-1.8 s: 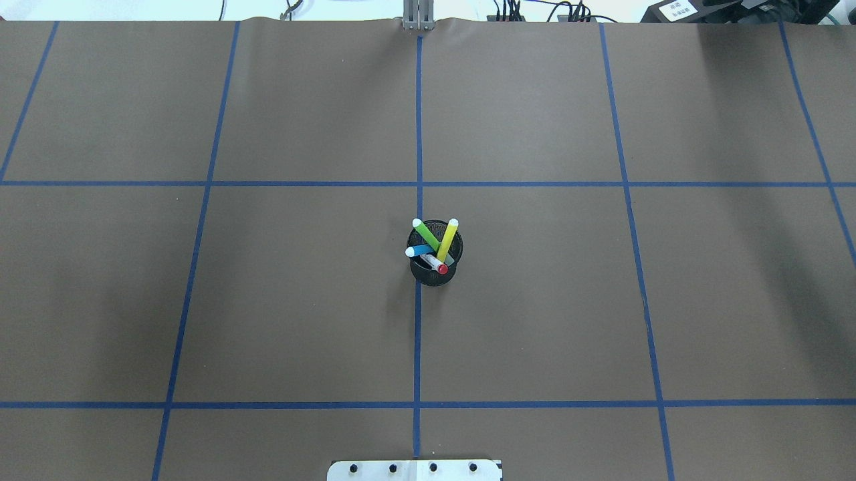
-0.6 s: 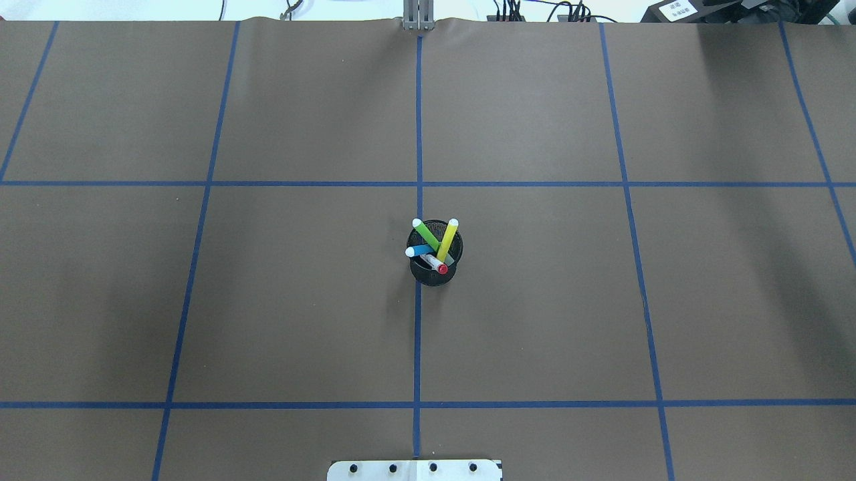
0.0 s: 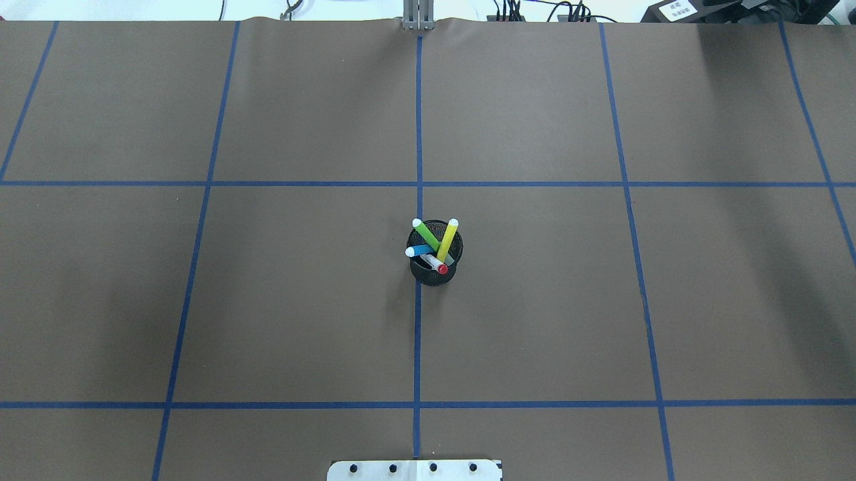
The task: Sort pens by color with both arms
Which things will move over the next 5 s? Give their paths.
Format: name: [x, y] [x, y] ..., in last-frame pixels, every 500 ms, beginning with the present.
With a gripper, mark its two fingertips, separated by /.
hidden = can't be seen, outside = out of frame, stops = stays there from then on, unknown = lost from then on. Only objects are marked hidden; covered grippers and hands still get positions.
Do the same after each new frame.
robot's right gripper: outside [840, 142]/outside [751, 160]/[800, 161] [625, 163]/[679, 172] [509, 196]/[564, 208] [439, 214]/[495, 222] [399, 223]/[446, 227] [388, 236]/[427, 234] [387, 247]/[422, 243] [396, 245]/[423, 239] [399, 249]/[423, 243]

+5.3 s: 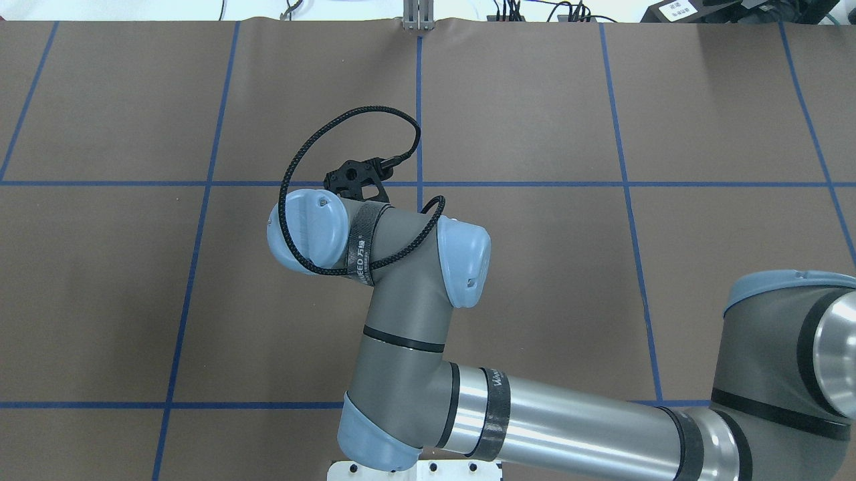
blue pen: hidden hidden hidden hidden hidden hidden hidden [490, 80] hidden hidden [502, 138]
robot's right gripper: [399, 251]/[421, 245] [403, 252]/[421, 247] [409, 250]/[419, 247] [416, 235]/[428, 231] [419, 179]/[432, 177] [471, 99]/[484, 98] [492, 82]/[502, 80] [500, 87]/[509, 86] [501, 117]/[510, 115] [501, 130]/[511, 128] [484, 131]/[522, 124]

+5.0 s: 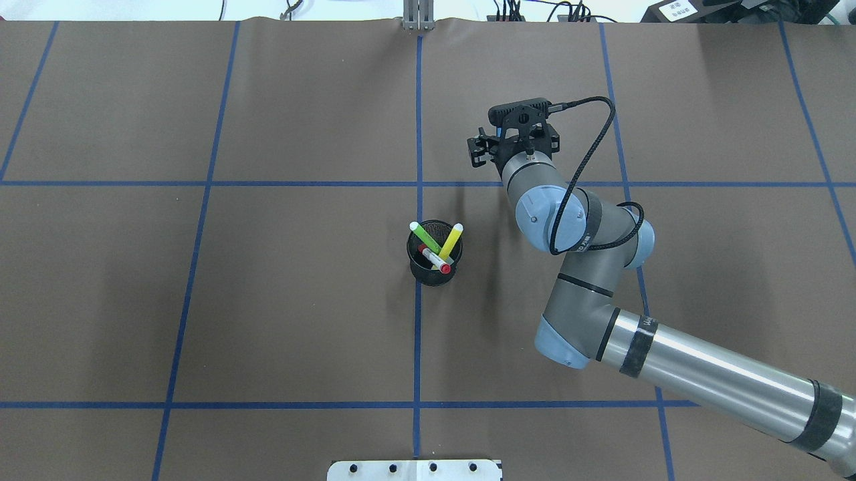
robot's left gripper: outside outside/[42, 130] [130, 152]/[190, 138] [250, 201]/[312, 184] [345, 224]/[403, 206] [402, 235]/[458, 220] [409, 254]/[459, 241] [415, 255]/[460, 245] [418, 256]/[462, 248] [419, 256]/[457, 249] [426, 257]/[452, 252]
robot's right gripper: [484, 131]/[522, 124] [510, 133]/[558, 125] [591, 118]/[640, 119] [690, 113]/[738, 122] [743, 125]/[792, 132] [758, 123]/[807, 131] [762, 123]/[811, 132] stops

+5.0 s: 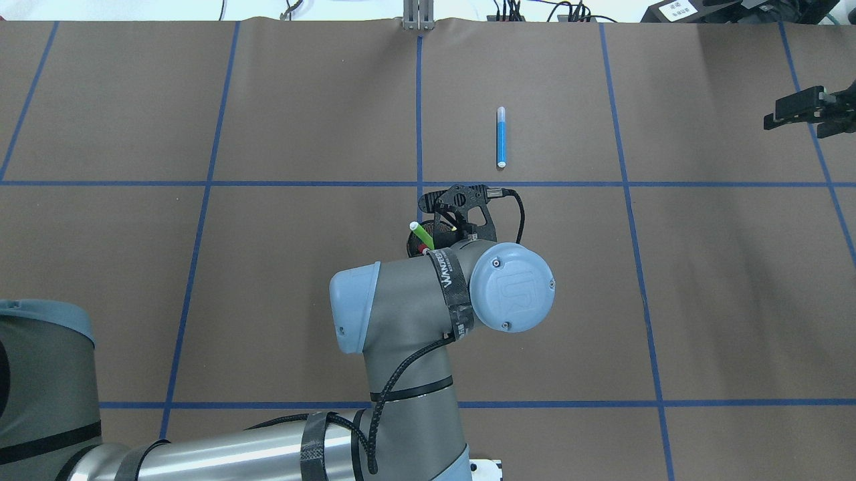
robot's left gripper: [426, 257]/[452, 252] [443, 256]/[443, 256] [442, 257]/[451, 256] [424, 261]/[464, 254] [427, 262]/[457, 256] [438, 261]/[446, 259] [441, 253]/[450, 252] [436, 225]/[446, 223] [427, 168]/[437, 166] [445, 122]/[454, 120] [450, 113]/[458, 111]

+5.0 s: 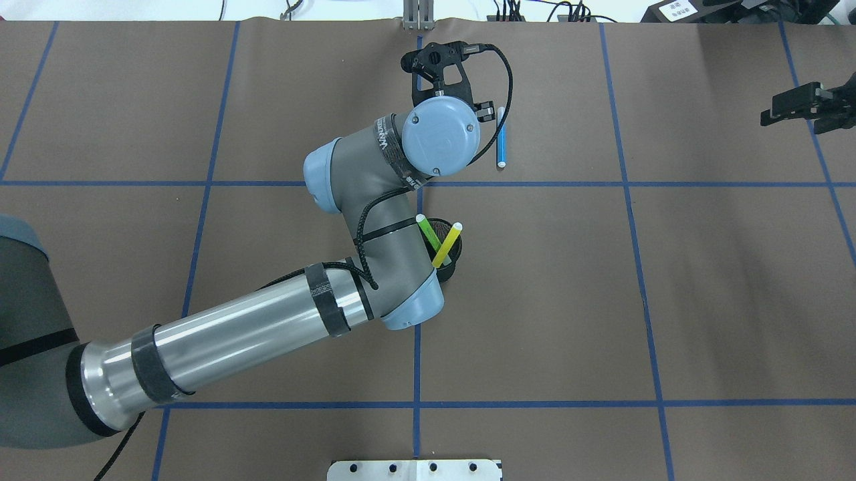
robot's left gripper: [450, 113]/[458, 111] [452, 113]/[459, 111] [444, 115]/[476, 109] [440, 97]/[490, 88] [344, 93]/[394, 85] [219, 109]/[268, 110] [127, 116]/[176, 122] [117, 118]/[166, 124] stops
robot's right gripper: [763, 120]/[813, 128] [764, 120]/[814, 128] [764, 119]/[814, 126] [745, 107]/[794, 115] [647, 92]/[698, 110] [521, 141]/[577, 151] [409, 189]/[465, 181] [392, 207]/[439, 190] [405, 224]/[443, 205] [408, 232]/[442, 214] [406, 235]/[438, 217]

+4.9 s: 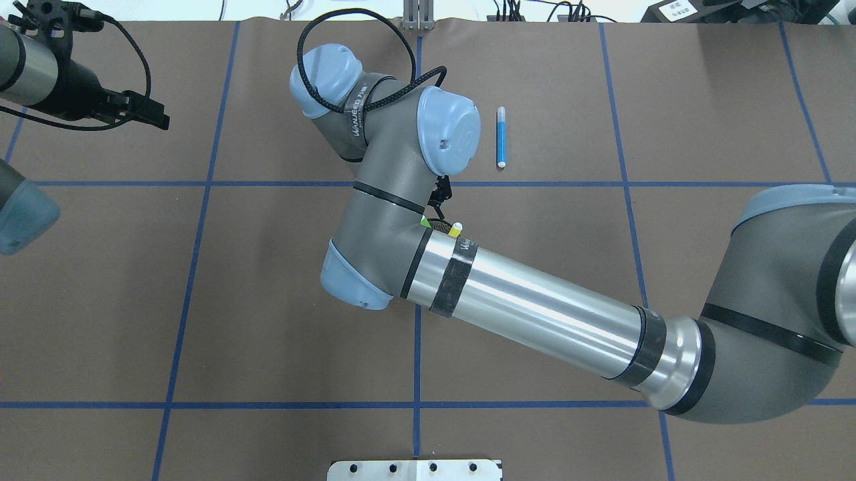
robot's right gripper: [406, 235]/[439, 217] [407, 232]/[437, 213] [408, 230]/[436, 214] [418, 224]/[427, 219] [420, 201]/[429, 196] [412, 156]/[423, 151] [431, 89]/[443, 87] [444, 46]/[455, 46] [423, 50]/[433, 50] [418, 87]/[427, 87] [423, 102]/[432, 102]

